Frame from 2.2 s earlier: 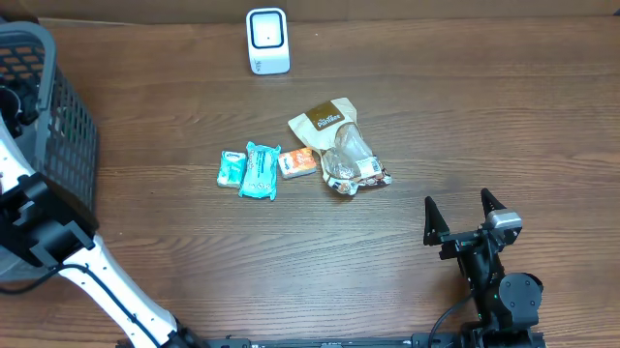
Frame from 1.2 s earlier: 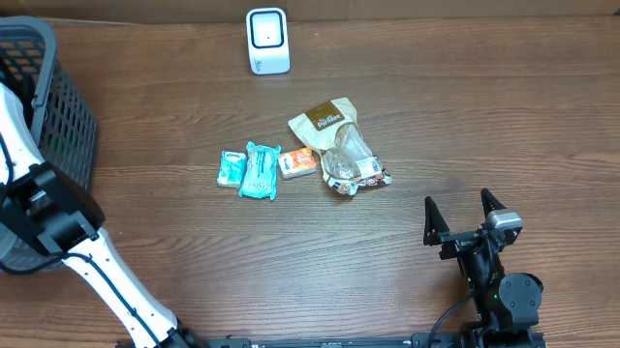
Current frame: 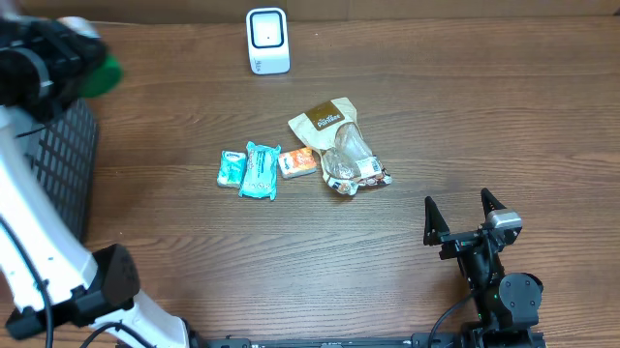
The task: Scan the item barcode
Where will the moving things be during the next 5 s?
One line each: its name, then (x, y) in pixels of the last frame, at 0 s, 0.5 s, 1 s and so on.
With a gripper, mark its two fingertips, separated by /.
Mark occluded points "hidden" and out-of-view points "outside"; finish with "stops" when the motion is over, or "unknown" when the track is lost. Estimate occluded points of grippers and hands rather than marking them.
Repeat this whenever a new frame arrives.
jar with green lid: (99, 75) (209, 77) (253, 84) (264, 105) (257, 126) (252, 125) (246, 125) (242, 126) (239, 127) stops
robot's left gripper: (96, 81)/(118, 49) (248, 94)/(268, 67) (283, 103)/(295, 71) (252, 108)/(255, 78) (257, 138)/(261, 112) (247, 134)/(249, 108) (246, 136)/(249, 110) (242, 144)/(245, 106) (239, 140)/(243, 101) (216, 78)/(222, 26) (178, 30)/outside

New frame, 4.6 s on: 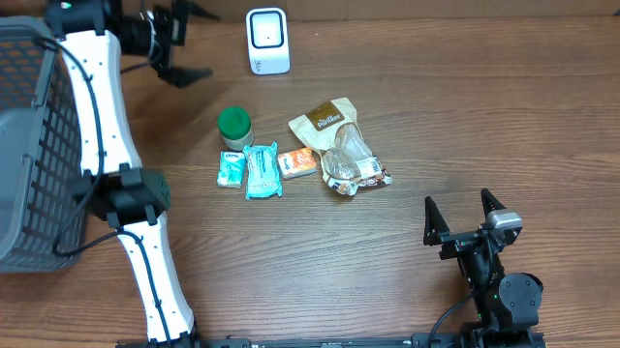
beige and brown snack pouch: (340, 146) (340, 146) (340, 146) (340, 146) (340, 146) (340, 146) (340, 146) (340, 146) (340, 146) (339, 154) (339, 164)
robot's left gripper: (211, 65)/(218, 12) (173, 25)/outside (194, 50)/(252, 46) (206, 134)/(260, 131) (188, 124)/(247, 123) (148, 161)/(214, 159) (144, 169)/(211, 164) (165, 163)/(228, 157) (248, 148)/(271, 143) (313, 155)/(313, 155) (340, 150)/(340, 150)
robot's right gripper: (430, 199)/(479, 190) (430, 199)/(479, 190) (430, 199)/(479, 190) (430, 198)/(480, 189) (419, 206)/(467, 186) (424, 208)/(473, 183) (424, 181)/(472, 165) (402, 138)/(444, 135) (391, 140)/(425, 144) stops

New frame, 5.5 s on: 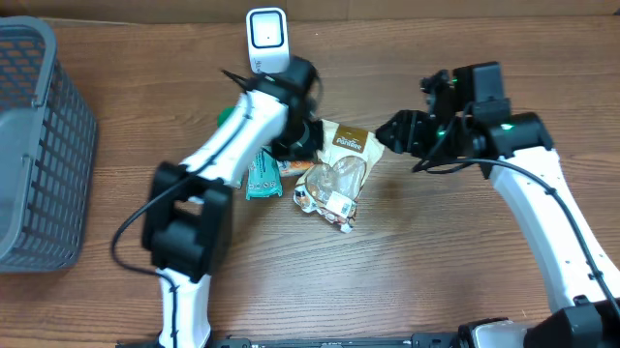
beige and brown snack pouch: (338, 174) (337, 175) (346, 175) (351, 188) (351, 197) (354, 197) (357, 196) (357, 194) (360, 194) (361, 183) (361, 130)
robot's left gripper: (311, 156)/(311, 156) (252, 113)/(252, 113) (284, 129)/(284, 129) (291, 129)/(291, 129) (292, 150)/(292, 149) (329, 210)/(330, 210) (310, 191)/(310, 191) (304, 184)/(304, 184) (333, 200)/(333, 200) (324, 185)/(324, 185) (320, 182)/(320, 182)
robot's right gripper: (376, 137)/(398, 141) (330, 132)/(344, 134) (363, 161)/(380, 163) (380, 206)/(403, 209) (360, 155)/(387, 157) (369, 135)/(396, 137) (368, 157)/(394, 160) (365, 169)/(388, 171) (367, 175)/(386, 179) (354, 189)/(365, 191) (363, 191)/(363, 191)

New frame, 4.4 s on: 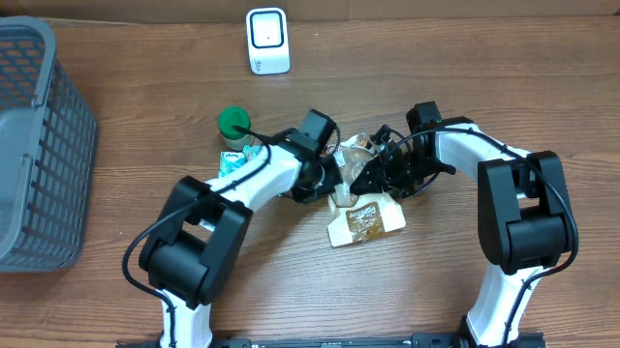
beige and brown snack pouch: (361, 193) (361, 141) (361, 89) (328, 20) (326, 49) (324, 32) (305, 0) hidden (295, 36) (315, 39) (406, 62)
robot's left gripper: (330, 190)/(330, 190) (320, 184)/(320, 184) (270, 100)/(270, 100) (138, 92)/(147, 88) (102, 109)/(150, 87) stops
robot's right gripper: (354, 191)/(364, 192) (362, 188)/(363, 188) (370, 129)/(370, 129) (326, 35)/(326, 35) (315, 60)/(315, 60) (323, 12)/(323, 12) outside (296, 20)/(296, 20) (303, 35)/(303, 35) (307, 36)/(307, 36) (433, 59)/(433, 59)

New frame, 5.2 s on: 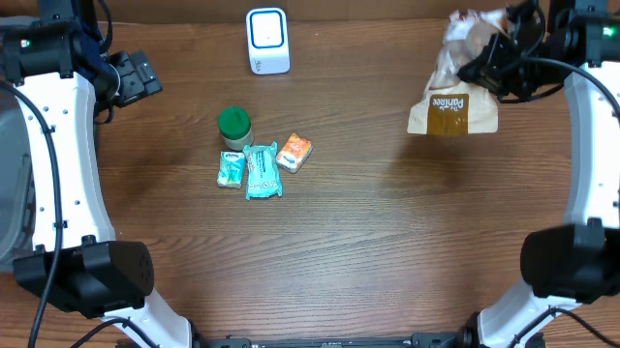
beige and brown snack pouch: (458, 77) (477, 141) (480, 144) (485, 154) stops
small orange packet: (294, 153) (294, 153) (294, 153) (294, 153) (294, 153) (294, 153) (305, 152) (319, 153) (320, 154) (321, 156) (317, 161)
teal wipes pack: (263, 171) (263, 171) (263, 171) (263, 171) (263, 171) (263, 171) (271, 172) (283, 172) stops
robot's right gripper: (462, 79)/(462, 79) (473, 130)/(478, 133) (480, 129)/(487, 133) (495, 141)/(537, 164) (387, 97)/(415, 105) (282, 131)/(288, 134) (280, 159)/(287, 161) (317, 144)/(336, 146) (331, 129)/(337, 127) (331, 155)/(338, 152) (333, 172)/(333, 172)

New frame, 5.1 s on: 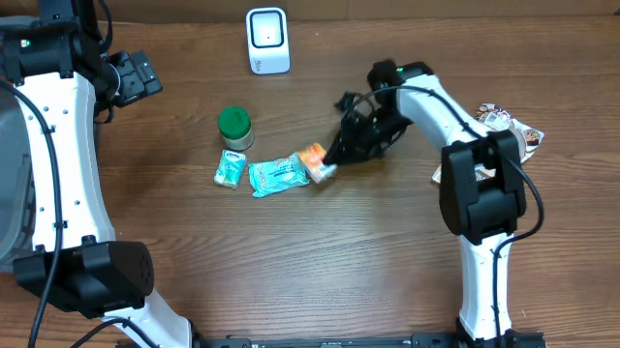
small orange packet: (316, 162) (314, 109) (360, 71) (338, 83) (310, 50) hidden hidden hidden (368, 53) (408, 98) (439, 135)
robot's right gripper: (327, 163)/(327, 163) (326, 117)/(326, 117) (375, 83)/(375, 83) (349, 95)/(349, 95) (312, 33)/(312, 33) (285, 9)/(285, 9) (277, 27)/(277, 27) (280, 38)/(280, 38) (328, 44)/(328, 44) (424, 107)/(424, 108) (428, 130)/(467, 151)

